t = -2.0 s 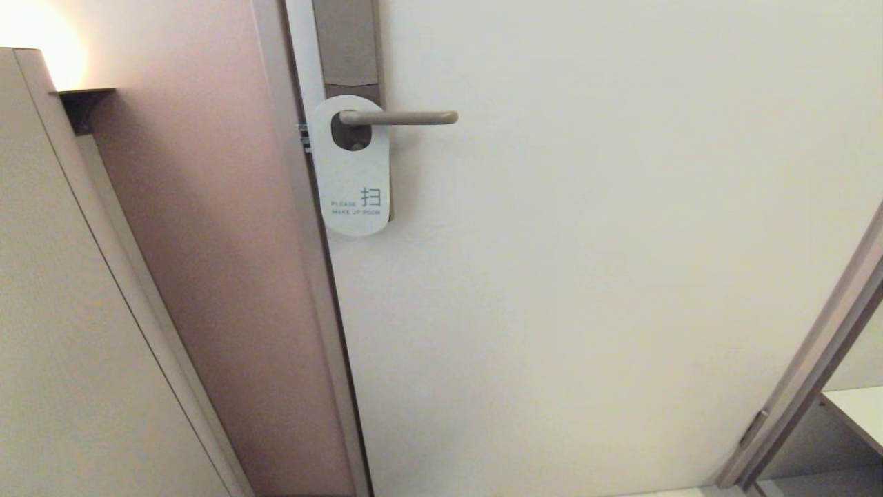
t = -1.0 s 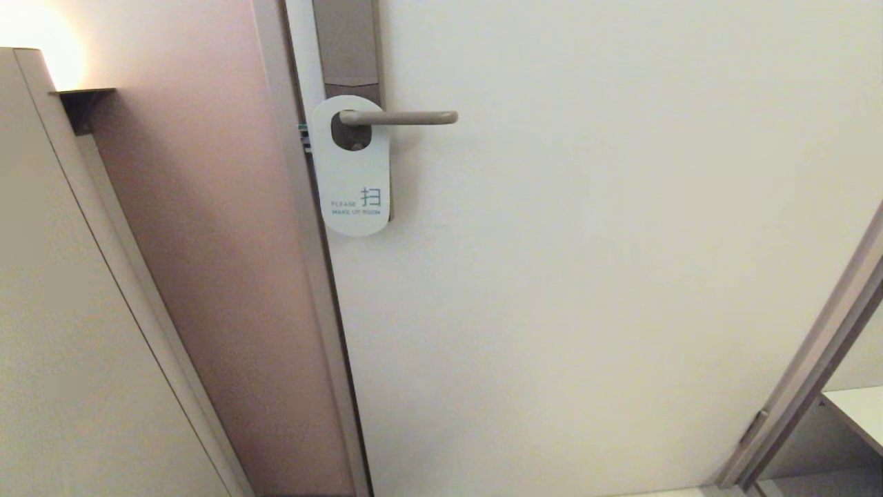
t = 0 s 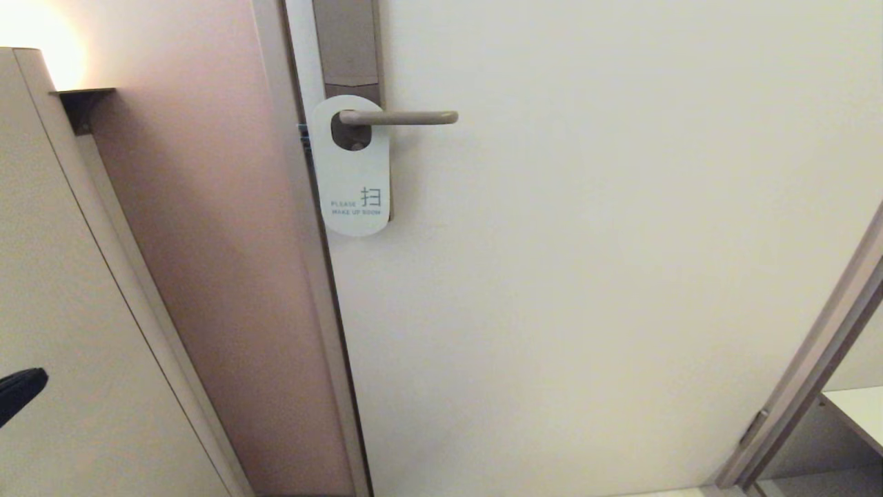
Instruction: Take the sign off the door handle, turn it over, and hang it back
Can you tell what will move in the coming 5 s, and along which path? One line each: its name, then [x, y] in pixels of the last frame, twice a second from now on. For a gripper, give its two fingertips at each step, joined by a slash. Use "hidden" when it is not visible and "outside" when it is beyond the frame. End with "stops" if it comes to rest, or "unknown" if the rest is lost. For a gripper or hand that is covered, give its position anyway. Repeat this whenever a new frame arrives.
robot's left gripper: [38, 379]/[40, 380] [115, 327]/[117, 327] [149, 288]/[175, 291] [199, 260]/[247, 269] [230, 232]/[281, 236] [263, 218]/[303, 220] [287, 200]/[314, 208] [302, 193]/[326, 202] [320, 194]/[344, 205] [333, 194]/[357, 206] [348, 185]/[373, 199]

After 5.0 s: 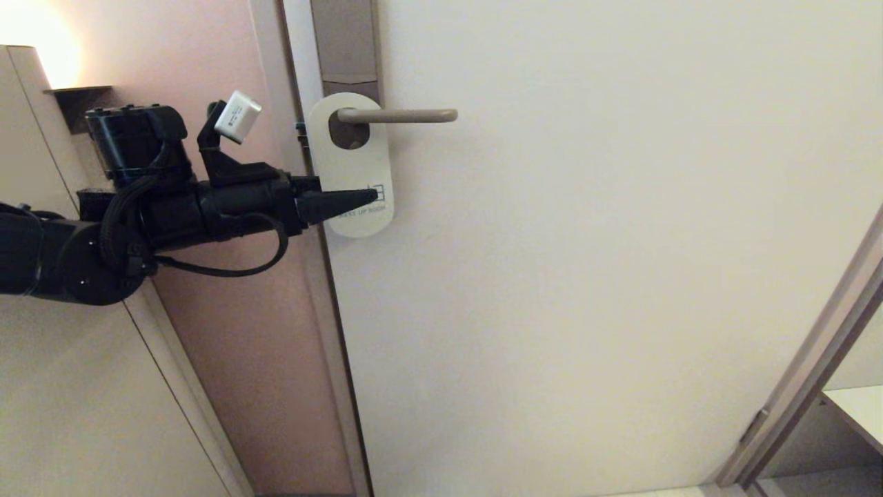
white door hanger sign: [352, 166] [350, 166] [350, 164] [352, 164] [352, 166] [352, 162] [353, 158] [364, 156] [382, 156] [401, 164] [412, 165]
robot's left gripper: [348, 185]/[373, 199] [352, 183]/[377, 195] [358, 184]/[382, 196] [358, 179]/[383, 192] [363, 180]/[381, 190] [370, 184]/[371, 184] [366, 174]/[366, 174] [387, 170]/[388, 170] [400, 167]/[402, 168] [414, 177]/[415, 178] [422, 185]/[424, 185]

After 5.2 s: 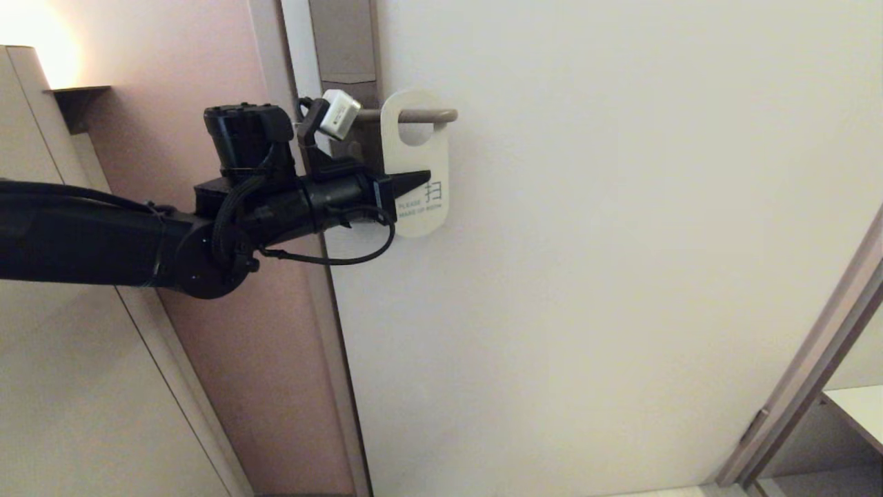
white door hanger sign: [415, 163] [423, 154] [435, 153] [453, 159] [473, 171] [489, 207] [504, 244] [550, 257] [617, 254] [654, 294] [661, 305]
robot's left gripper: [425, 178]/[426, 179] [432, 171]/[433, 171] [453, 167]/[454, 167] [462, 176]/[463, 176] [480, 187]/[482, 187] [485, 254]/[486, 255] [503, 289]/[505, 291] [559, 324]/[562, 327] [620, 289]/[623, 291] [651, 322]/[654, 324] [656, 332]/[659, 334]

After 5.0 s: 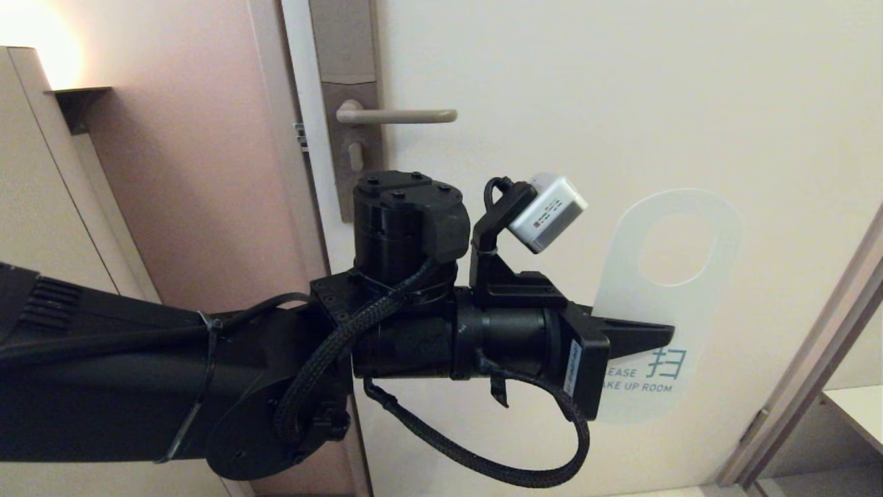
white door hanger sign: [661, 305] [676, 300] [686, 291] [689, 286] [689, 283] [698, 271] [715, 254] [732, 250] [743, 256] [747, 266] [749, 271]
robot's left gripper: [656, 332]/[659, 334] [667, 325]/[669, 327] [683, 315]/[686, 317] [684, 311]/[686, 313] [684, 303]/[687, 305] [691, 299]/[694, 301] [710, 284]/[713, 285] [722, 271]/[725, 272] [738, 286]/[741, 288] [743, 298]/[746, 300] [744, 298]/[747, 300]
robot's right gripper: outside outside [882, 415]/outside [815, 410]/[836, 374] [787, 418]/[813, 364] [738, 373]/[766, 318] [700, 367]/[725, 310] [682, 374]/[704, 310] [681, 369]/[703, 305] [683, 370]/[706, 305] [692, 384]/[702, 310]

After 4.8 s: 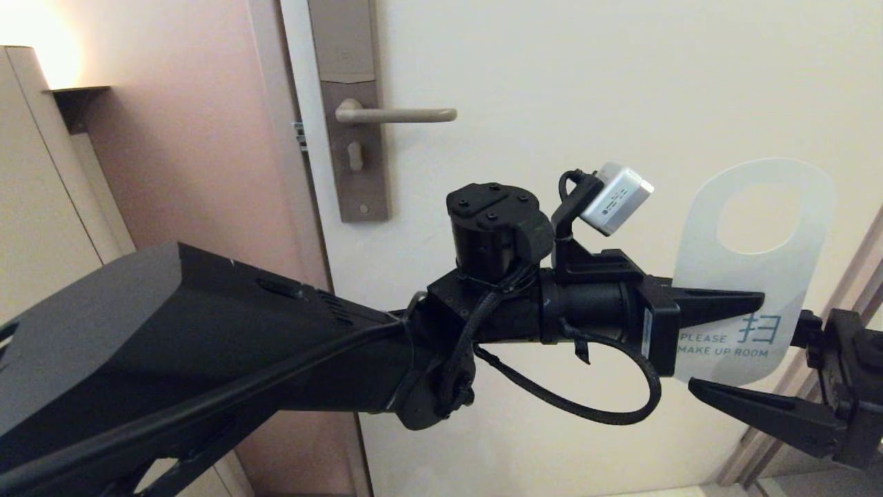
white door hanger sign: [751, 272] [748, 269] [748, 270] [749, 278] [746, 280] [742, 281] [744, 283] [745, 288] [749, 298] [751, 315] [753, 326]
robot's left gripper: [744, 301]/[747, 303] [742, 298]/[745, 299] [742, 297]/[745, 299] [740, 300]/[743, 302] [737, 302]/[743, 306] [706, 289]/[762, 327] [647, 280]/[708, 327] [591, 284]/[649, 332] [543, 271]/[594, 316] [526, 284]/[547, 304] [498, 297]/[499, 298]
robot's right gripper: [689, 378]/[705, 308] [689, 382]/[699, 309] [688, 368]/[695, 321] [691, 342]/[691, 340] [688, 343]/[689, 341] [689, 345]/[689, 343] [691, 348]/[692, 346] [693, 353]/[694, 351] [697, 363]/[697, 361] [701, 376]/[701, 374] [702, 387]/[702, 384]

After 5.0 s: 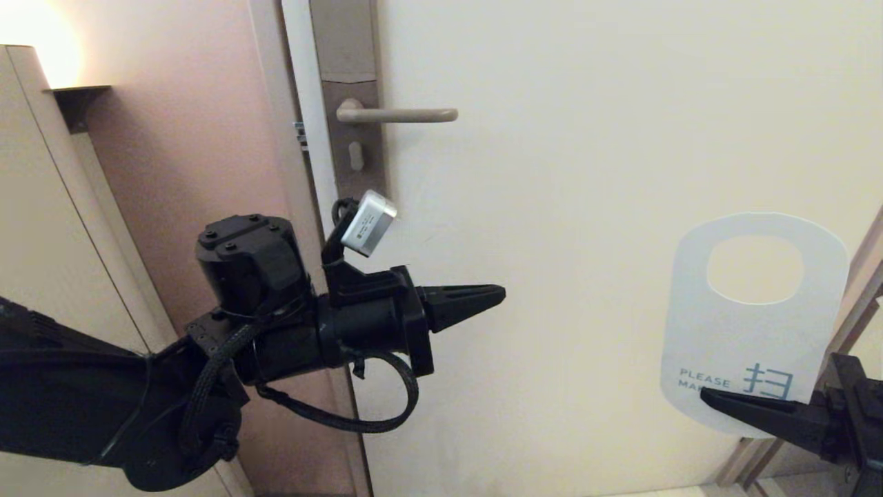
white door hanger sign: [753, 326] [752, 332] [757, 320] [776, 314] [787, 313] [794, 314] [800, 315] [804, 314] stops
robot's left gripper: [498, 297]/[499, 298] [456, 323]/[457, 324] [340, 310]/[341, 310] [198, 372]/[199, 373] [115, 415]/[117, 415] outside outside outside outside outside outside
robot's right gripper: [702, 387]/[702, 384] [702, 394]/[702, 391] [707, 379]/[708, 377] [725, 369]/[726, 367] [736, 368]/[737, 366] [742, 372]/[742, 370] [743, 371]/[744, 369] stops

